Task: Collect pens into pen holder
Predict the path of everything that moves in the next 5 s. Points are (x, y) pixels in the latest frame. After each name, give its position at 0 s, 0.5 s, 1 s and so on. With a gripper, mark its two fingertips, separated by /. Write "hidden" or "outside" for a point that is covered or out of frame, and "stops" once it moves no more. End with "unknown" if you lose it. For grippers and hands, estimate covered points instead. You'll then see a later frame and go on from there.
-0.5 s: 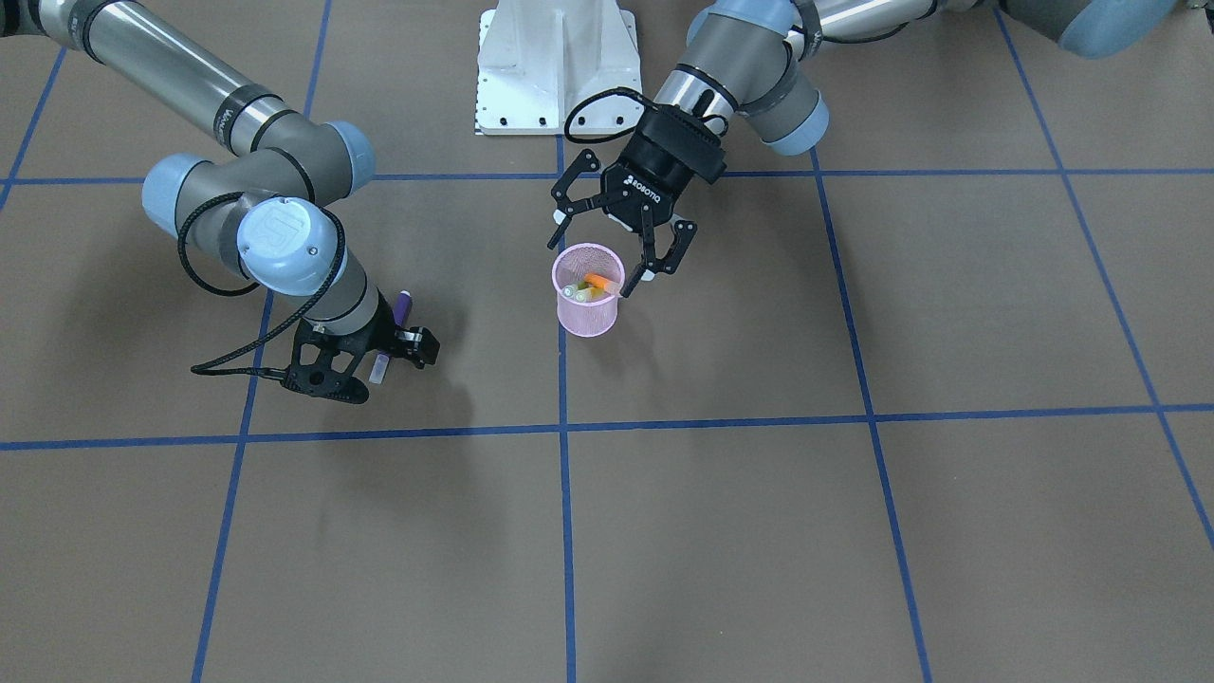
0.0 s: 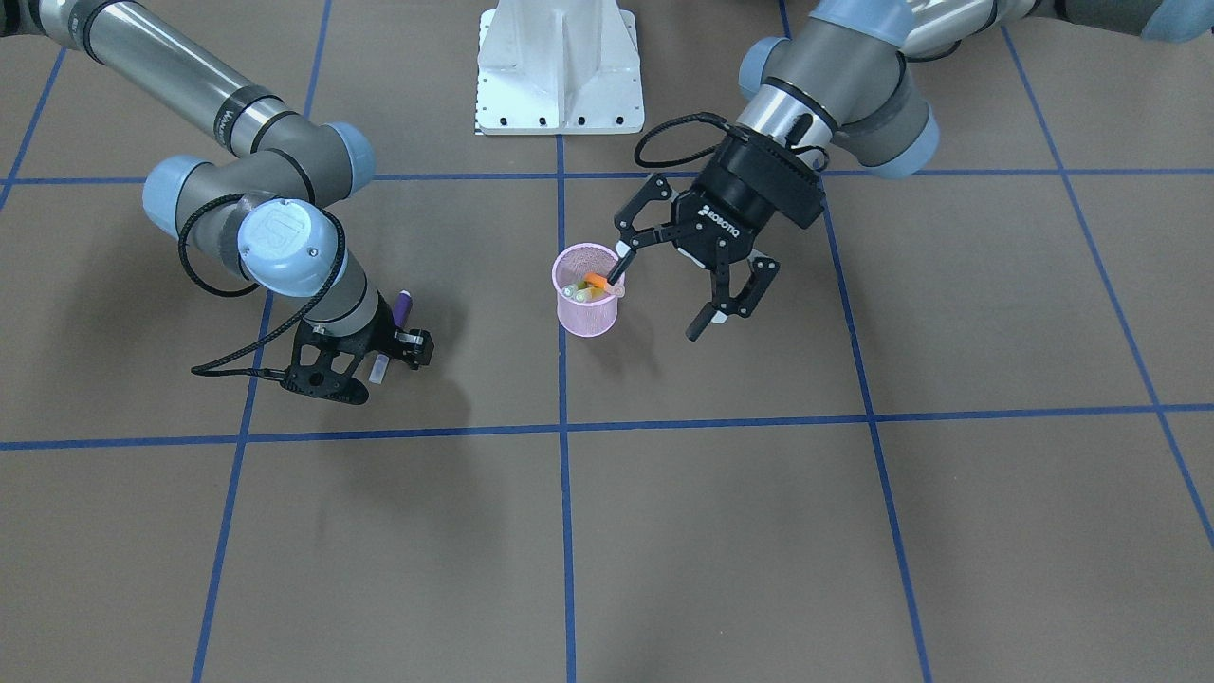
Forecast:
purple pen: (391, 336) (391, 336) (392, 336) (404, 340) (417, 344) (432, 345) (476, 319) (523, 289) (572, 256) (587, 262) (589, 275)
robot's left gripper: (682, 335)/(609, 284) (732, 358)/(658, 308) (739, 361)/(666, 313) (735, 364)/(672, 323) (802, 386)/(738, 350) (937, 412)/(853, 378) (979, 428)/(890, 395) (991, 444)/(904, 415) (997, 450)/(912, 425) (997, 454)/(914, 430) (999, 464)/(916, 440)
robot's right gripper: (418, 369)/(364, 359) (408, 370)/(374, 363) (402, 369)/(370, 363) (392, 367)/(379, 365) (400, 369)/(387, 368) (434, 370)/(420, 372) (487, 333)/(473, 341) (565, 266)/(553, 277) (590, 256)/(579, 268) (610, 270)/(599, 281) (613, 271)/(601, 283)

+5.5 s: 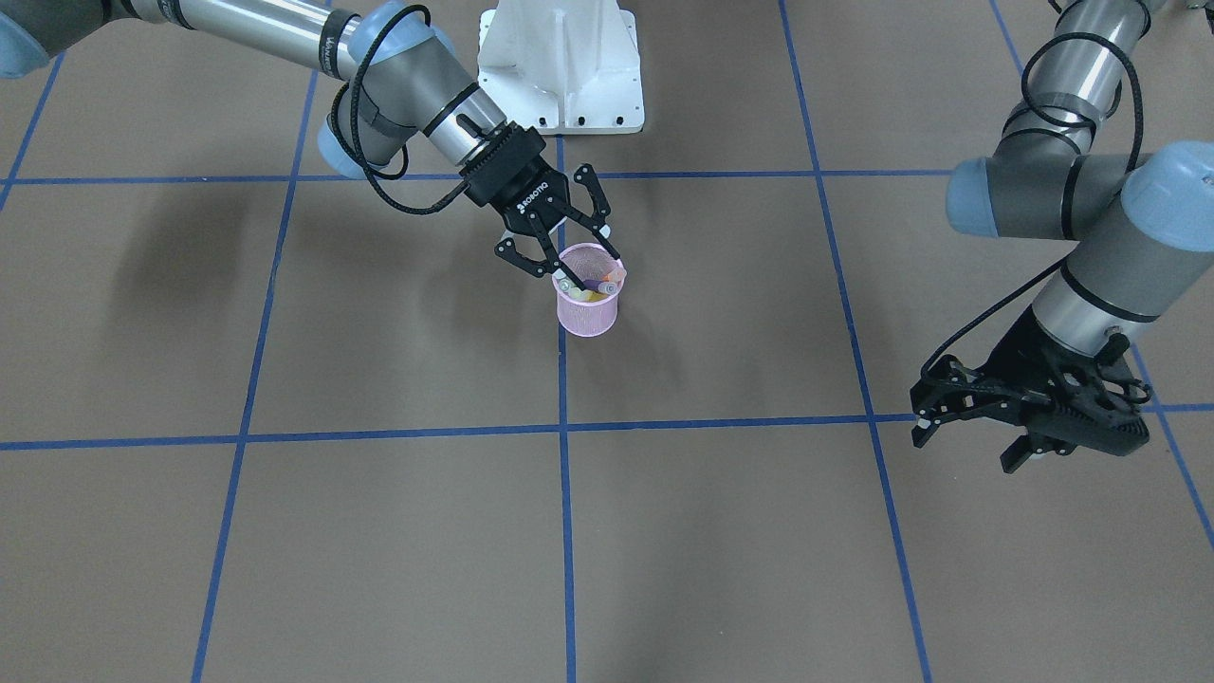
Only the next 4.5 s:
robot's left gripper: (999, 466)/(917, 442) (1071, 468)/(984, 443) (1195, 433)/(1095, 404) outside outside outside outside outside outside outside
robot's right gripper: (626, 250)/(585, 289) (593, 241)/(528, 295) (389, 303)/(301, 339) (73, 318)/outside outside outside outside outside outside outside

